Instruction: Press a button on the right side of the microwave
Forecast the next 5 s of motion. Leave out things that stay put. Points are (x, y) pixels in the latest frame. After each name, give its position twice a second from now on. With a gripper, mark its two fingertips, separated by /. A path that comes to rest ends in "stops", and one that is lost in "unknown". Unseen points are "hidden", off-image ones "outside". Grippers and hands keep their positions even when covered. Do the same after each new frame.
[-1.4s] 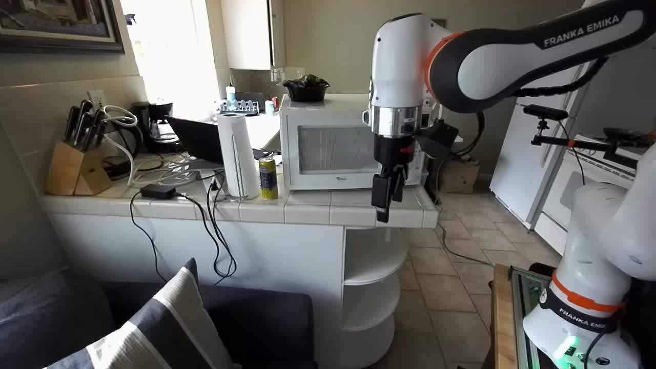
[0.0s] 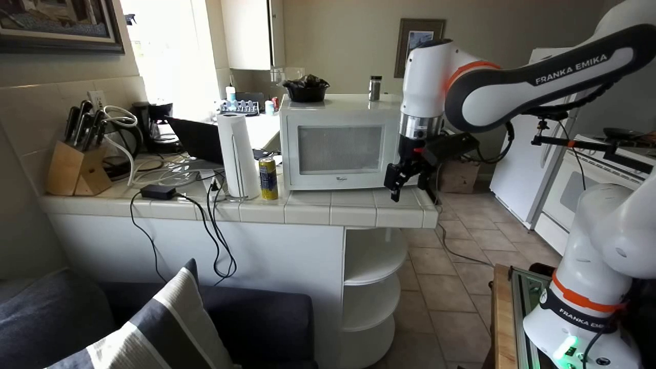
gripper: (419, 188)/(396, 199) (435, 174)/(419, 178) (431, 158)/(431, 158) (432, 153)/(431, 153) (432, 152)/(432, 152) (425, 144)/(424, 144) (415, 141)/(415, 141) stops

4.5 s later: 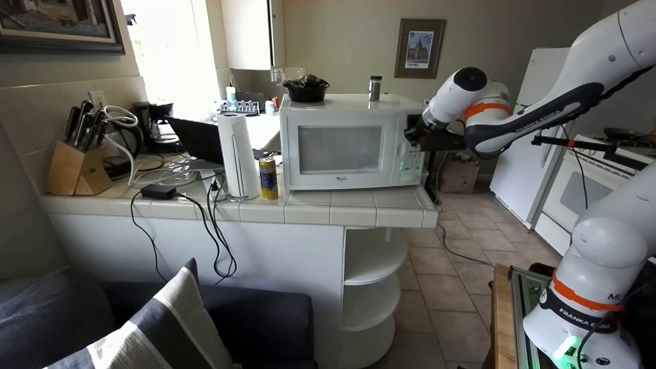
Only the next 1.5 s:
gripper: (413, 143)/(412, 143) (413, 143)/(412, 143) (412, 153)/(412, 153) (435, 148)/(431, 148)

